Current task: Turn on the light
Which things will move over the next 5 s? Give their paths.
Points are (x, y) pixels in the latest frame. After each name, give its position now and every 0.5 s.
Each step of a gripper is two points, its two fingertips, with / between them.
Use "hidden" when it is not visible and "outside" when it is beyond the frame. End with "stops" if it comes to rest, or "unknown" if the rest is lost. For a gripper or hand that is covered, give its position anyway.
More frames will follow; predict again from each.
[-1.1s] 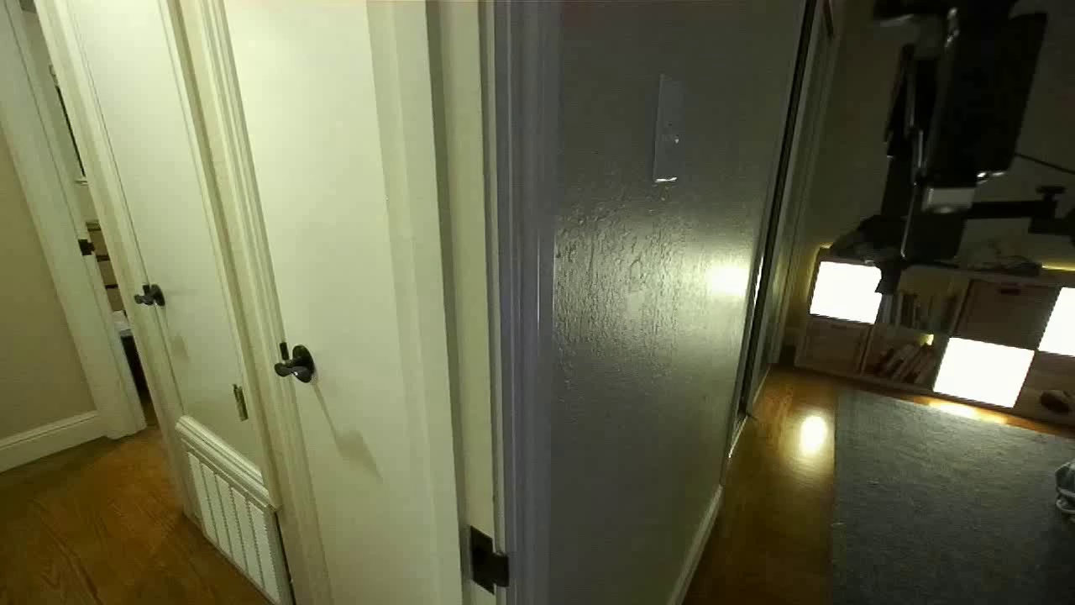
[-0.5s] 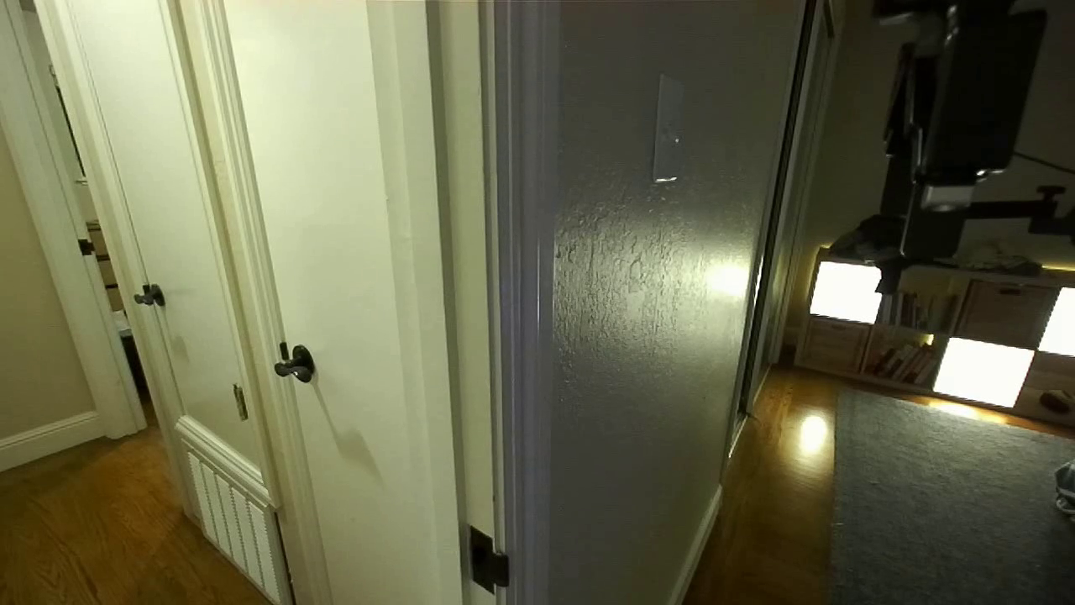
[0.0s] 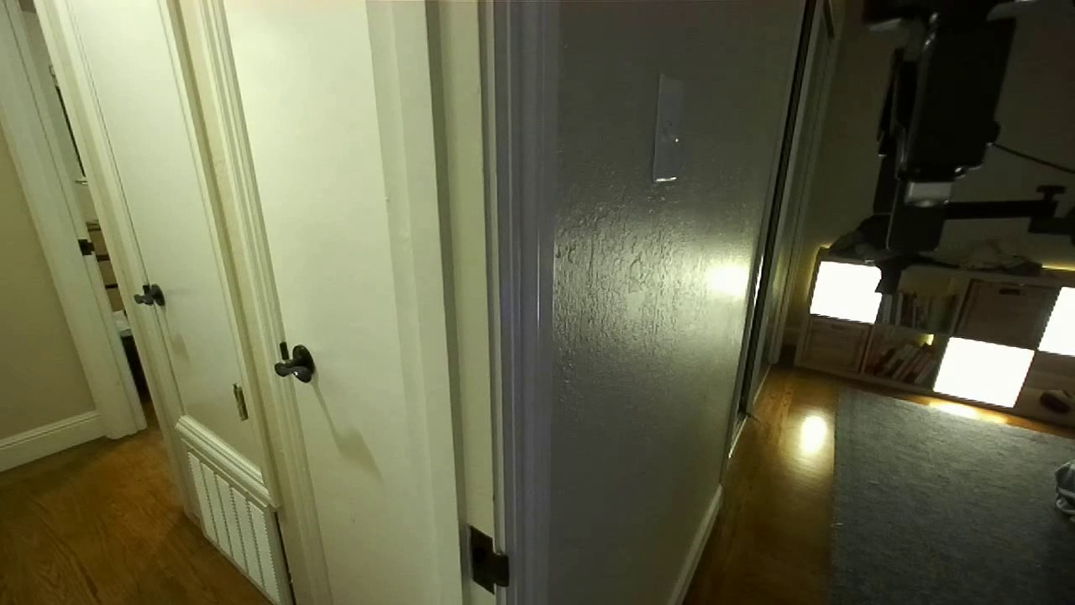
gripper: (888, 213)/(908, 247) (836, 228)/(834, 252) (843, 246)/(836, 275) (838, 241)/(829, 269) (798, 209)/(776, 229) (773, 197)/(744, 211) (766, 198)/(736, 210) (716, 176)/(684, 182) (692, 148)/(675, 150) stops

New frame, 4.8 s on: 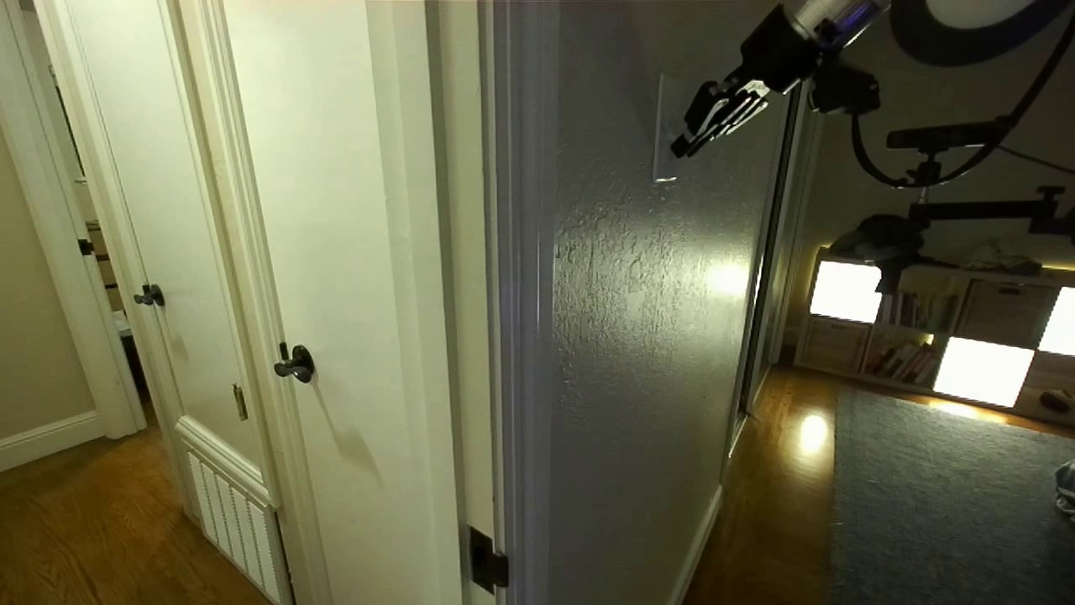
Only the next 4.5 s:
gripper: (684, 151)/(674, 152) (682, 143)/(670, 144) (673, 144)/(670, 145) (676, 140)/(673, 140) (678, 132)/(675, 132) (678, 128)/(675, 128) (679, 127)/(676, 128) (736, 81)/(725, 83) (782, 97)/(761, 99) (808, 148)/(788, 148)

